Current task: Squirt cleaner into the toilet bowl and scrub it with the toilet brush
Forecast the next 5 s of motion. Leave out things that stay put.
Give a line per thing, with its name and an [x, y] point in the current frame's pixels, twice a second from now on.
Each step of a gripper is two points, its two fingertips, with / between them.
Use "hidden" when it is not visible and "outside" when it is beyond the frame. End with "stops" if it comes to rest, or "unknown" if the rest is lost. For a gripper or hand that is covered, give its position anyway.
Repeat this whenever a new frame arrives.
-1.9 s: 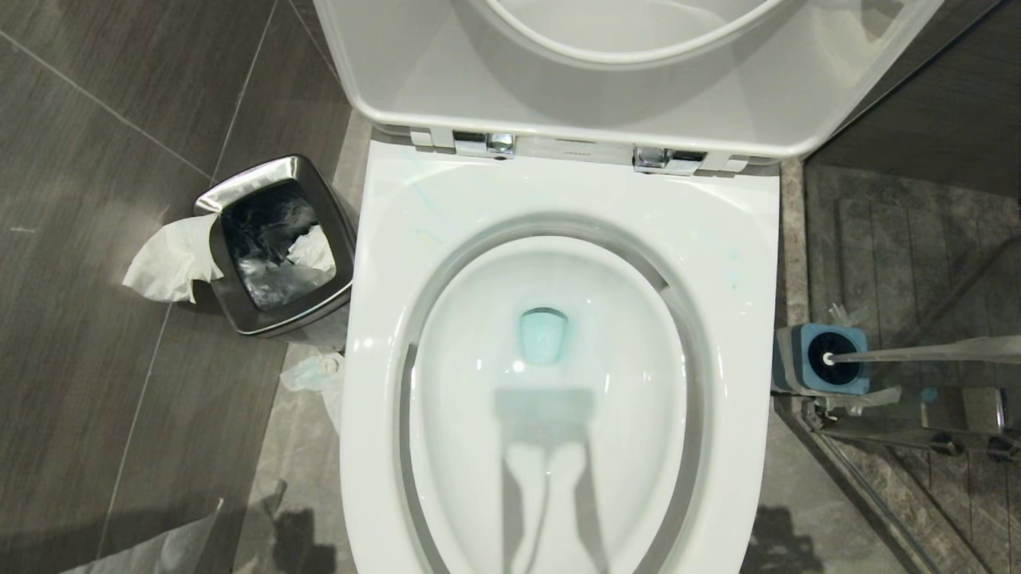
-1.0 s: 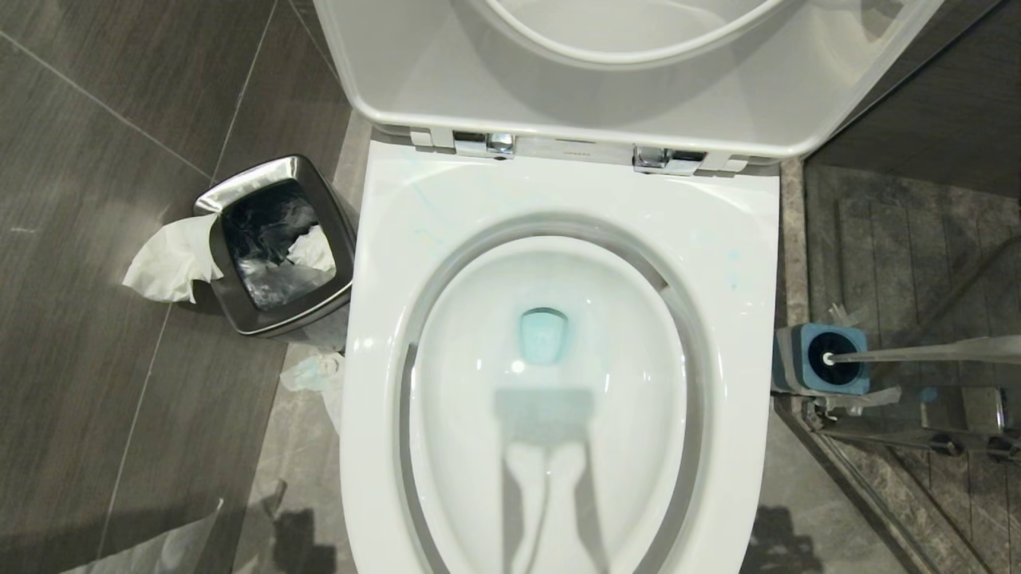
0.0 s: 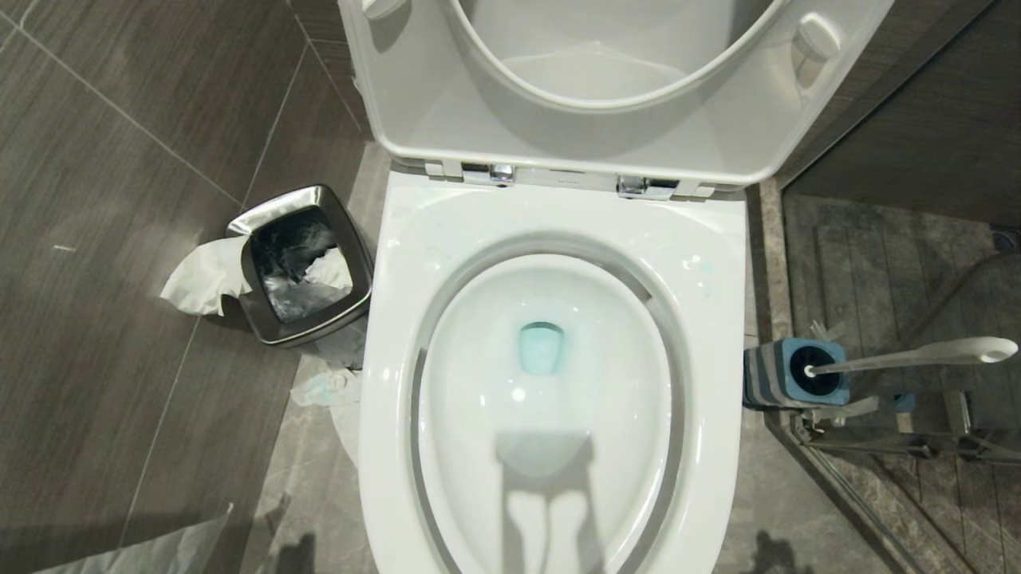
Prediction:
toilet brush with white handle and dark bristles: [898, 362] [885, 365] [876, 367] stops
right gripper: outside outside outside outside outside [968, 438]/[972, 448] [952, 436]/[957, 444] [911, 440]/[917, 447] [881, 435]/[888, 442] stops

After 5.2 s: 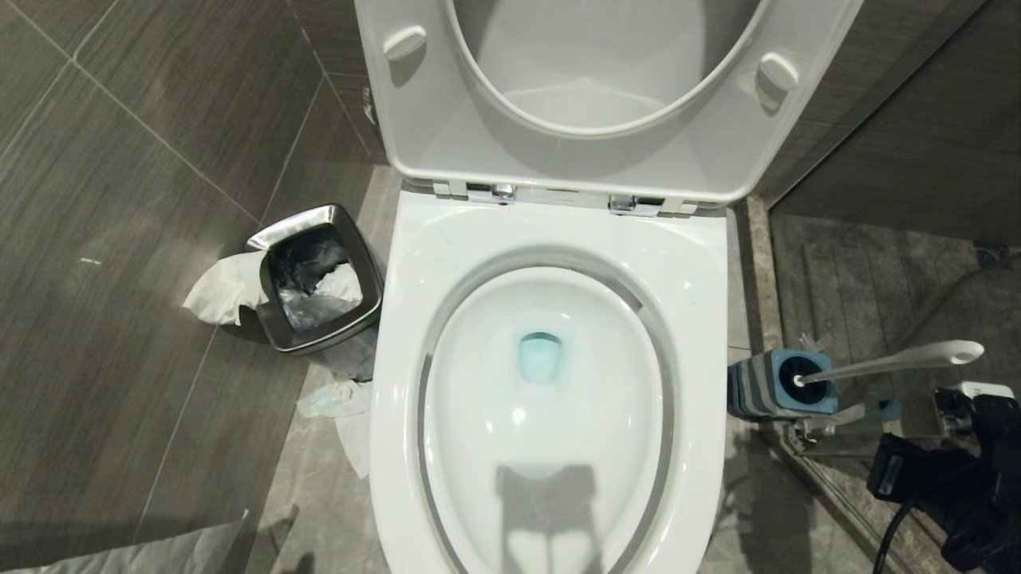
right gripper: [881, 437]/[885, 443] [862, 442]/[872, 446] [852, 429]/[865, 440] [832, 414]/[847, 431] [836, 382]/[851, 408] [835, 357]/[851, 387] [838, 350]/[854, 383] [842, 356]/[857, 388] [841, 368]/[856, 398] [832, 375]/[848, 403] [829, 375]/[845, 403]

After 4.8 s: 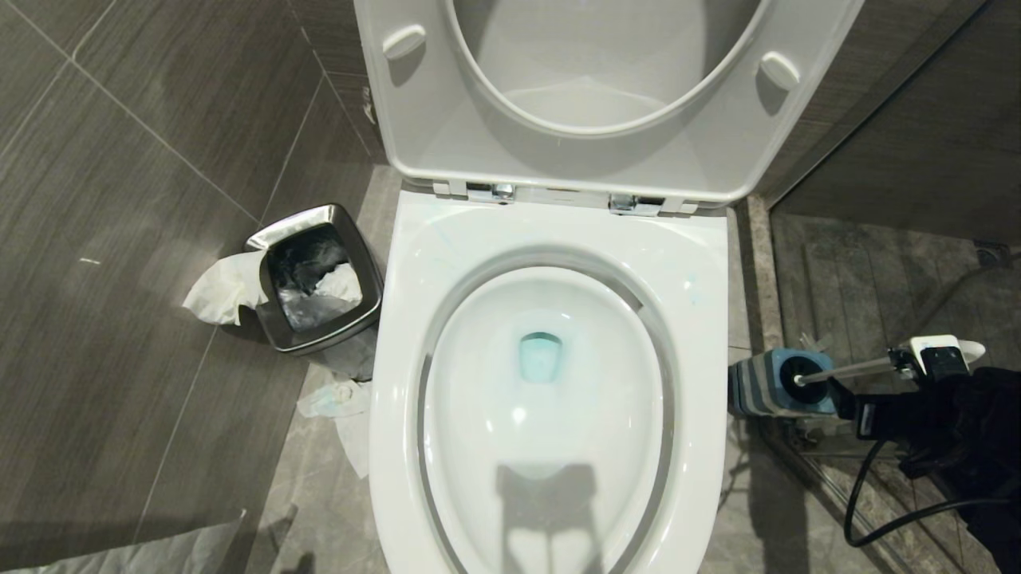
toilet brush with white handle and dark bristles: [876, 367] [876, 367] [879, 365] [891, 360] [903, 355] [908, 350] [907, 344] [905, 338] [910, 352] stops
right gripper: [828, 378]/[844, 405] [831, 371]/[847, 400] [834, 365]/[850, 396] [837, 357]/[853, 390] [840, 350]/[856, 384] [851, 343]/[865, 378] [869, 337]/[879, 371] [887, 331]/[894, 365] [901, 344]/[907, 377] [912, 369]/[917, 398] [897, 389]/[905, 414]

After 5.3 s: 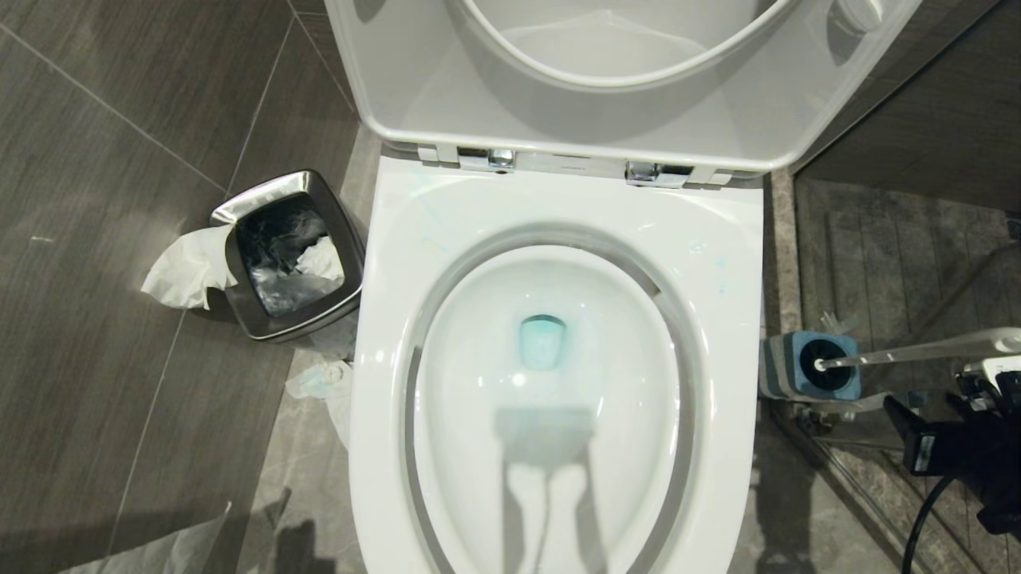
right gripper: [885, 399]/[897, 423] [869, 402]/[883, 426] [861, 387]/[876, 414] [860, 350]/[875, 384] [851, 343]/[869, 377] [855, 338]/[872, 372] [862, 337]/[878, 369] [886, 331]/[896, 349] [895, 327]/[903, 341] [931, 318]/[938, 331] [972, 308]/[978, 321]

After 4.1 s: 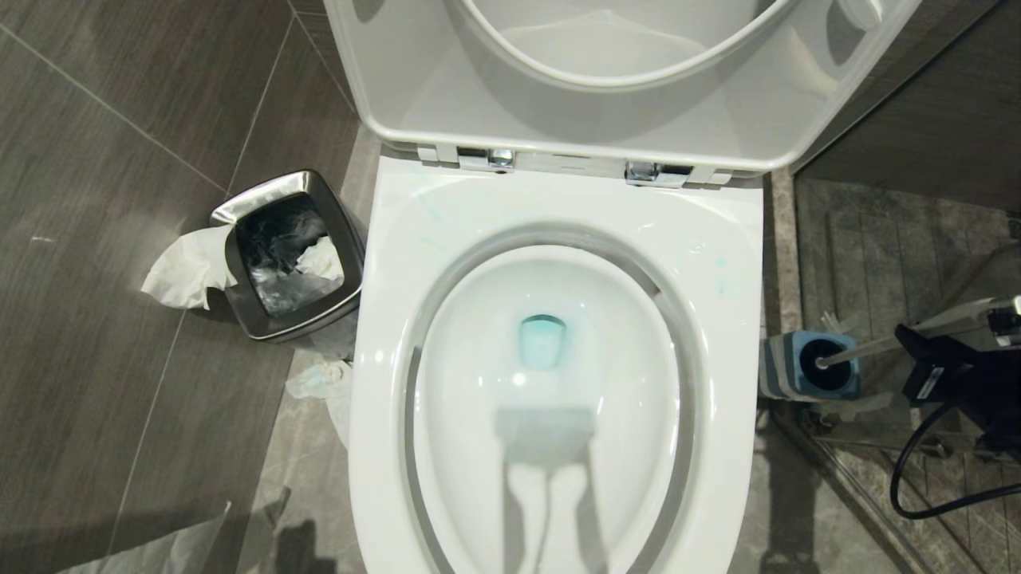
toilet brush with white handle and dark bristles: [911, 336] [913, 339] [914, 341] [917, 344] [942, 355] [964, 362] [972, 350] [974, 329] [961, 309] [921, 303] [830, 248]
right gripper: [897, 327]/[905, 340] [937, 317]/[944, 330] [977, 306]/[983, 320] [1015, 297]/[1019, 311] outside outside outside outside outside outside outside

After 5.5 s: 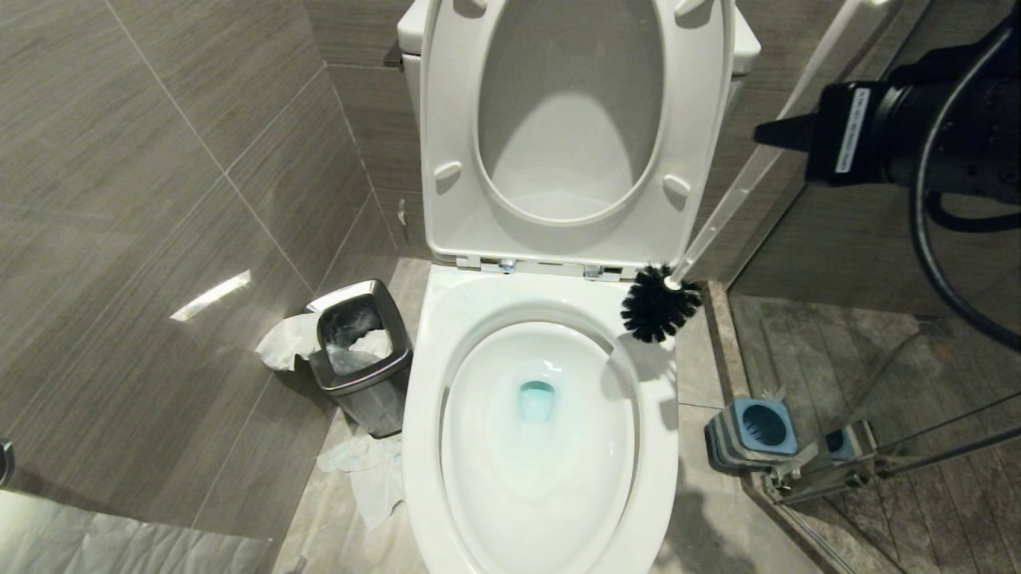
toilet brush with white handle and dark bristles: [737, 188] [643, 230] [590, 294] [579, 320] [579, 321] [577, 326] [560, 326] [546, 350] [556, 346] [577, 329] [563, 349]
right gripper: [755, 134]/[767, 142] [641, 186]/[655, 194] [582, 262]/[599, 265] [565, 298]/[583, 298] [569, 296]/[587, 295] [567, 299]/[584, 298] [546, 306]/[565, 304] [529, 337]/[548, 333] [540, 336]/[559, 334] [562, 314]/[582, 314] [546, 337]/[566, 336]

